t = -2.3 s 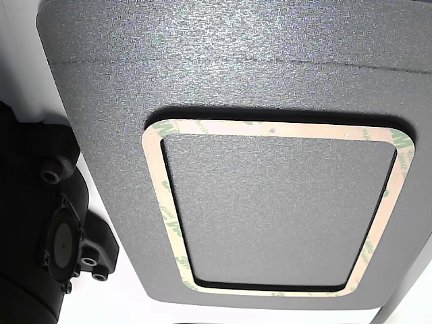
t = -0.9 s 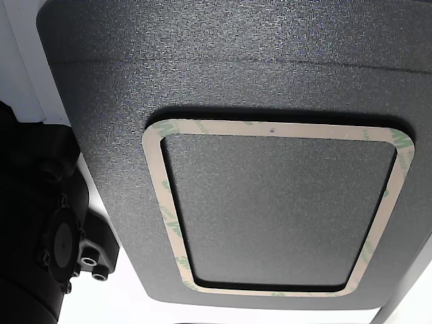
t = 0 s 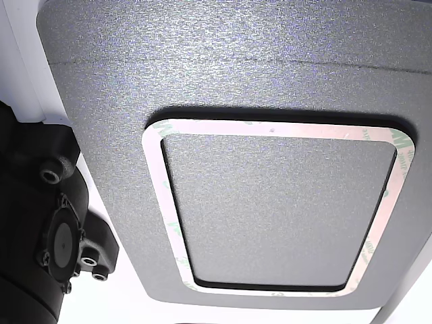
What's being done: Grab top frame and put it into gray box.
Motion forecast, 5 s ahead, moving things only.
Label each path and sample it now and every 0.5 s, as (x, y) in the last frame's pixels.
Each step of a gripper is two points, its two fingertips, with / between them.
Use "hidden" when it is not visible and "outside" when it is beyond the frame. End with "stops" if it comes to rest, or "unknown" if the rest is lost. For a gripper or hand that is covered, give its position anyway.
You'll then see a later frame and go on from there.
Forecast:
rectangular frame with adhesive backing: (275, 208) (275, 208) (275, 208) (275, 208) (275, 208) (275, 208) (275, 208) (275, 208) (278, 206) (284, 203) (290, 199)
black robot gripper: outside outside outside (370, 210)/(431, 220) (365, 201)/(431, 209) (364, 199)/(430, 205) (362, 194)/(422, 201) (359, 184)/(414, 194) (365, 179)/(414, 190) (382, 179)/(417, 190) (400, 180)/(420, 191)

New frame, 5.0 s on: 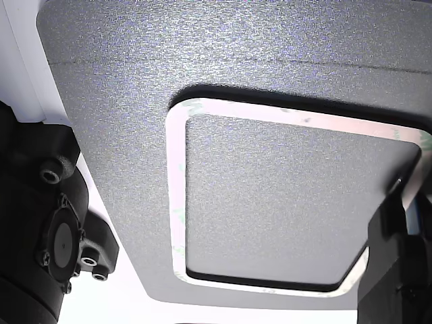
rectangular frame with adhesive backing: (290, 199) (309, 268) (324, 323) hidden hidden hidden hidden hidden hidden hidden hidden

